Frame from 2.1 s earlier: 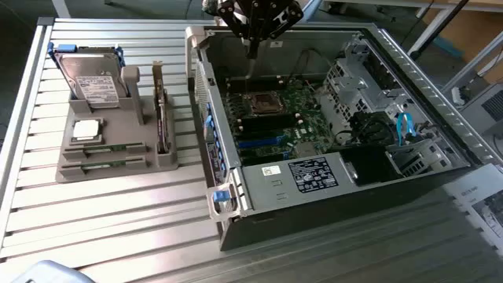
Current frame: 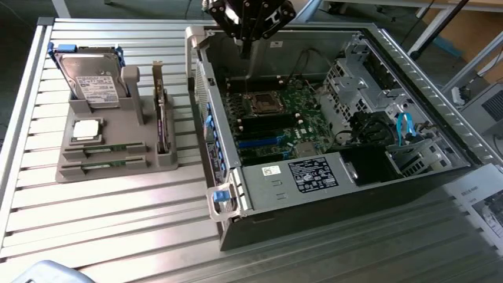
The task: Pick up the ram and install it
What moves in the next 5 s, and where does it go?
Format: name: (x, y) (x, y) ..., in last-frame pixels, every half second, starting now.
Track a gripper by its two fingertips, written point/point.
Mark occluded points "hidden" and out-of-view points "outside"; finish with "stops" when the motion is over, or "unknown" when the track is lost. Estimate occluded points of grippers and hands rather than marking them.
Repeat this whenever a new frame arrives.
gripper: (243, 56)/(243, 56) (239, 56)/(239, 56) (234, 57)/(234, 57) (227, 57)/(227, 57) (221, 57)/(221, 57) (213, 57)/(213, 57) (205, 58)/(205, 58) (198, 58)/(198, 58) (192, 58)/(191, 58) (184, 58)/(184, 58) (177, 59)/(177, 59)

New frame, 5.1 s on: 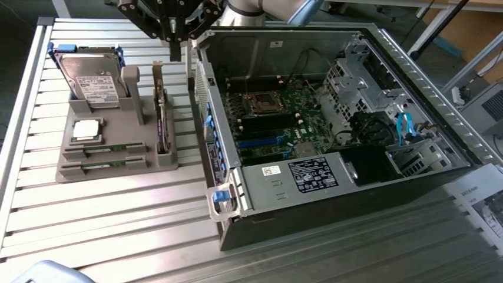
gripper: (176, 59)/(176, 59) (168, 59)/(168, 59) (160, 59)/(160, 59) (152, 59)/(152, 59) (144, 60)/(144, 60) (136, 60)/(136, 60) (129, 60)/(129, 60) (120, 60)/(120, 60) (111, 61)/(111, 61) (103, 61)/(103, 61) (97, 61)/(97, 61)

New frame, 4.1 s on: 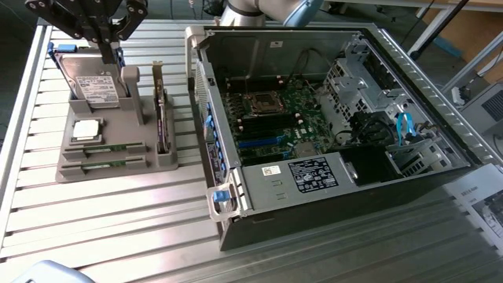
gripper: (110, 61)/(109, 61) (102, 61)/(102, 61) (95, 61)/(95, 61) (92, 61)/(92, 61) (92, 61)/(92, 61) (92, 63)/(91, 63) (91, 65)/(91, 65) (91, 69)/(91, 69) (91, 72)/(91, 72) stops

